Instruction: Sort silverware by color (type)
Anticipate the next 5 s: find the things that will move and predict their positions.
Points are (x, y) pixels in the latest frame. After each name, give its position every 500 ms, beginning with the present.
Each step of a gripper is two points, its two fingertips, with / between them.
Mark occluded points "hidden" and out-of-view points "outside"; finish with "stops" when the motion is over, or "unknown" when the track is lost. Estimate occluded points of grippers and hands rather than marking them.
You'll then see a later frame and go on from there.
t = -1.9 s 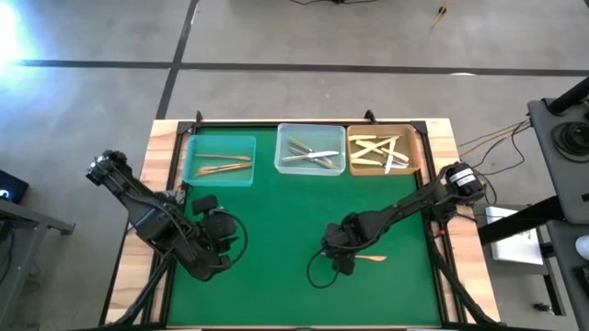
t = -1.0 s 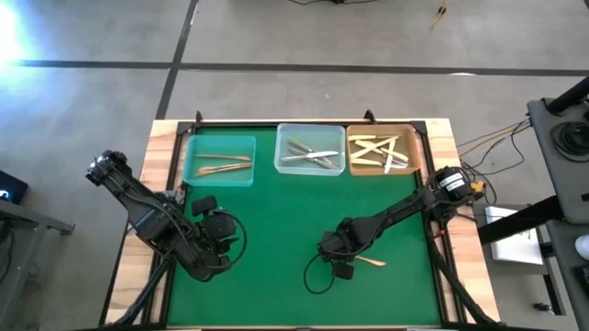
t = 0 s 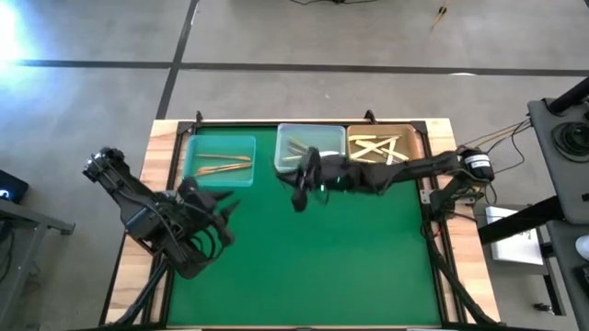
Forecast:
copper knife: (280, 177) (271, 160) (250, 153) (245, 160) (243, 165) (240, 166) (227, 158) stops
robot's left gripper: (236, 193)/(241, 200) (231, 184)/(236, 187) (236, 174)/(243, 179) (237, 172)/(245, 176) (242, 170)/(250, 175) (245, 167)/(247, 168) (238, 157)/(238, 157) (218, 149)/(218, 150) (219, 152)/(220, 154) (224, 157)/(225, 161) (236, 126)/(238, 131)
robot's right gripper: (278, 179)/(278, 179) (271, 157)/(271, 157) (252, 153)/(252, 152) (245, 156)/(245, 155) (244, 163)/(244, 163) (243, 165)/(243, 165) (244, 165)/(244, 164) (259, 161)/(259, 160) (270, 160)/(270, 160) (303, 155)/(306, 151) (348, 165)/(349, 161)

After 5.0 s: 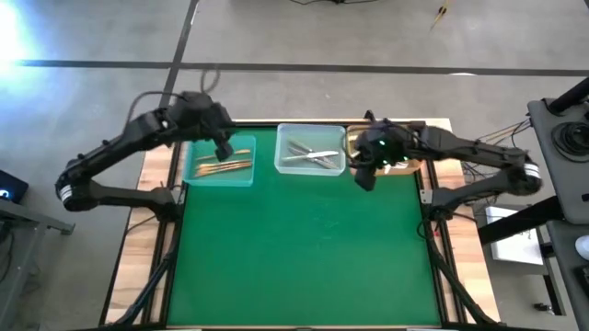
robot's left gripper: (236, 126)/(238, 131) (230, 101)/(233, 106) (232, 118)/(235, 122) (234, 119)/(236, 123) (237, 142)/(237, 147) (248, 158)/(248, 162) (258, 169)/(258, 174) (245, 181)/(244, 186) (230, 161)/(232, 165) stops
robot's right gripper: (348, 165)/(349, 161) (346, 167)/(348, 164) (359, 162)/(360, 159) (366, 158)/(368, 156) (368, 160)/(371, 158) stops

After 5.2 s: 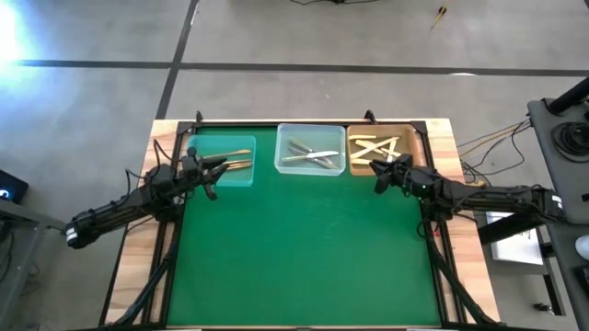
robot's right gripper: (369, 163)/(371, 161) (379, 156)/(382, 153) (389, 145)/(392, 142) stops

